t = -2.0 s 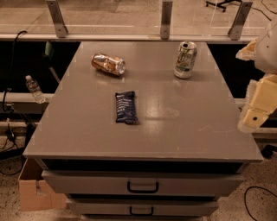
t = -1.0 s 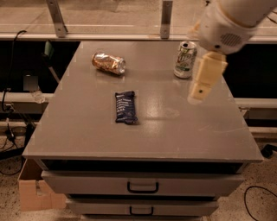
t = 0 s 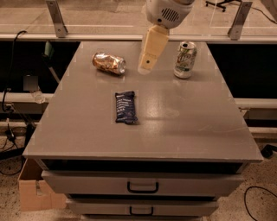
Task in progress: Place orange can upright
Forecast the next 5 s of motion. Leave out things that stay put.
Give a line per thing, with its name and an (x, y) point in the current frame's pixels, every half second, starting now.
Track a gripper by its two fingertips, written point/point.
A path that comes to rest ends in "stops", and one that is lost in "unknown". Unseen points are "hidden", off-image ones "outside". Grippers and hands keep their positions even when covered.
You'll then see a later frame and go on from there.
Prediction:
orange can: (109, 63) (110, 63) (110, 63) (110, 63) (109, 63) (110, 63) (109, 64) (108, 64) (108, 57) (109, 57) (110, 58)
gripper: (144, 71)/(146, 14) (132, 66)/(140, 13) (119, 65)/(131, 18) (107, 67)/(121, 26) (94, 69)/(110, 34) (91, 74)/(107, 42) (91, 78)/(105, 50) (92, 71)/(100, 54) (92, 62)/(99, 45) stops

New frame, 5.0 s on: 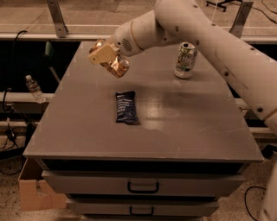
orange can: (110, 58) (122, 59) (142, 59) (148, 65) (152, 70) (155, 73) (155, 76) (135, 75) (127, 76) (125, 77) (125, 78)
gripper: (90, 60)/(98, 45) (104, 58)/(112, 43) (126, 57)/(135, 42) (133, 62)/(142, 47) (138, 68)/(147, 52) (142, 74)/(151, 55) (145, 85)/(154, 57) (153, 92)/(165, 60) (146, 86)/(158, 51) (132, 73)/(141, 35) (120, 70)/(131, 33)

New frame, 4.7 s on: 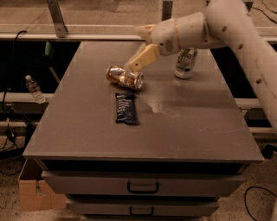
orange can: (125, 78) (125, 78) (125, 78) (125, 78) (125, 78) (125, 78) (127, 77) (130, 74) (133, 68) (136, 61) (139, 61)
gripper: (127, 68)/(136, 30) (116, 71)/(129, 35) (106, 74)/(122, 40) (100, 78)/(118, 46) (105, 83)/(119, 54) (110, 85)/(119, 62) (114, 84)/(121, 66) (116, 80)/(123, 63) (118, 72)/(125, 56) (119, 64)/(127, 48) (123, 62)/(131, 47)

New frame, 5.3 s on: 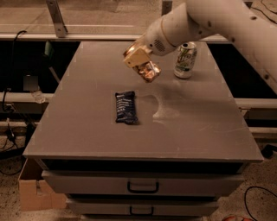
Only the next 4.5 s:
orange can: (142, 63) (149, 69) (159, 74) (164, 73) (167, 75) (167, 79) (171, 83) stops
gripper: (126, 63)/(133, 48) (134, 68)/(143, 51) (145, 70)/(154, 52) (151, 70)/(161, 52) (155, 73)/(165, 54) (156, 78)/(166, 58) (162, 82)/(172, 62) (164, 88)/(175, 61) (172, 101)/(185, 57) (195, 93)/(215, 43)

